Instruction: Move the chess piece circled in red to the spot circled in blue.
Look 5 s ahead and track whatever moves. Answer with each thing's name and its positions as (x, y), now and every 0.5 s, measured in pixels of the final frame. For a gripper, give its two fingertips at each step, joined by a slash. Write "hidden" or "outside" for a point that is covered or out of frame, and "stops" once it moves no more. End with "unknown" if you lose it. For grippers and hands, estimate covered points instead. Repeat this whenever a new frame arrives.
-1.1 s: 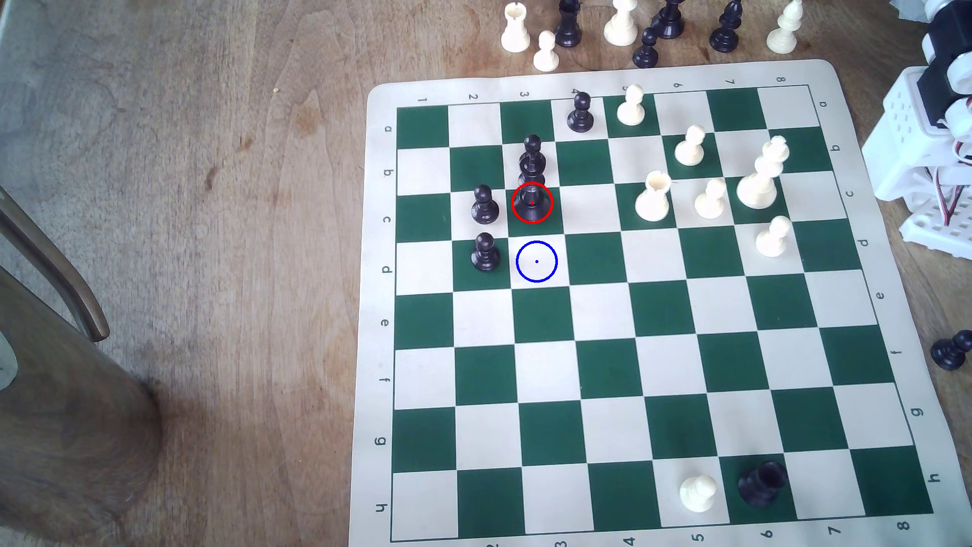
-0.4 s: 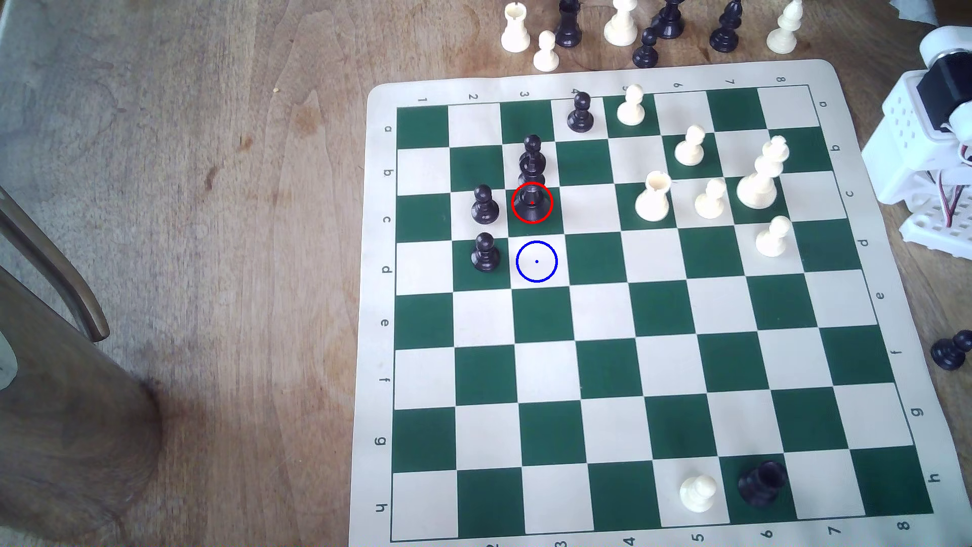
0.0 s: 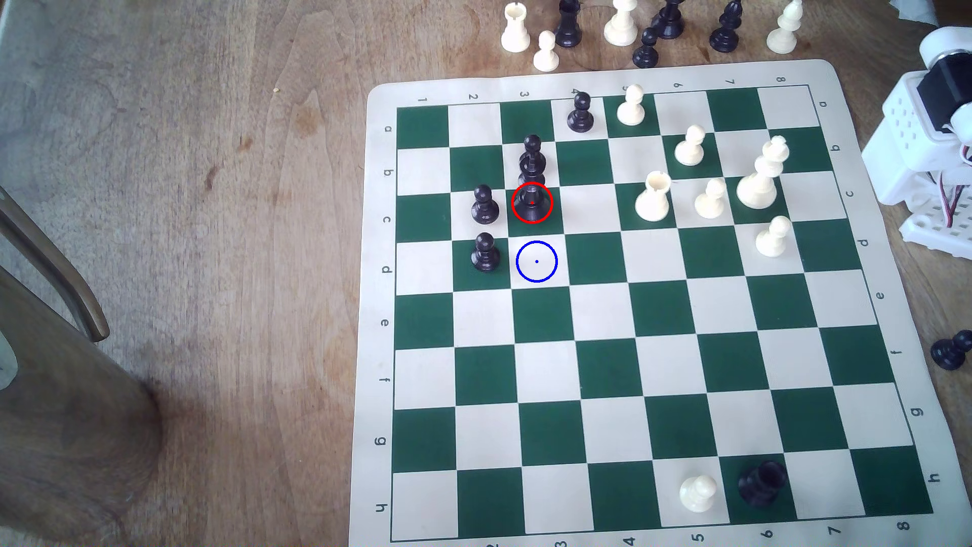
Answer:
gripper: outside outside (667, 68)/(667, 68) (565, 176)/(564, 156) (544, 180)/(542, 132) (536, 178)/(536, 129) (542, 184)/(543, 140) (524, 192)/(527, 150) (522, 201)/(525, 163) (523, 208)/(525, 170) (526, 207)/(526, 186)

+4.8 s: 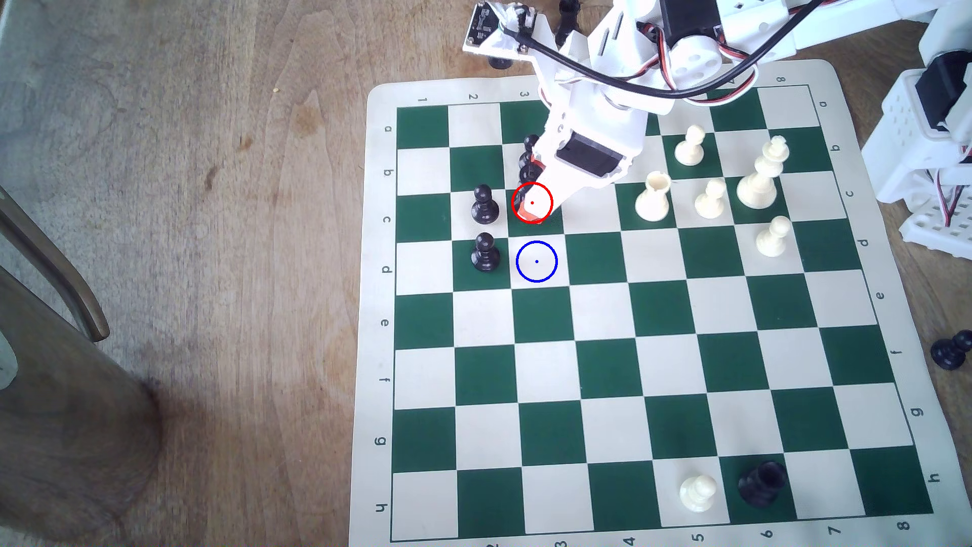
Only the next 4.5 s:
black chess king: (530, 195) (528, 192) (521, 190) (521, 189) (522, 187) (524, 185) (528, 191) (528, 218) (532, 245) (533, 250)
gripper: (525, 208)/(526, 182) (526, 207)/(527, 191) (527, 207)/(527, 200) (523, 203)/(525, 173) (511, 188)/(514, 160) (513, 193)/(514, 181) (520, 175)/(521, 165) (531, 220)/(529, 209) (525, 256)/(524, 246) (525, 251)/(524, 241)

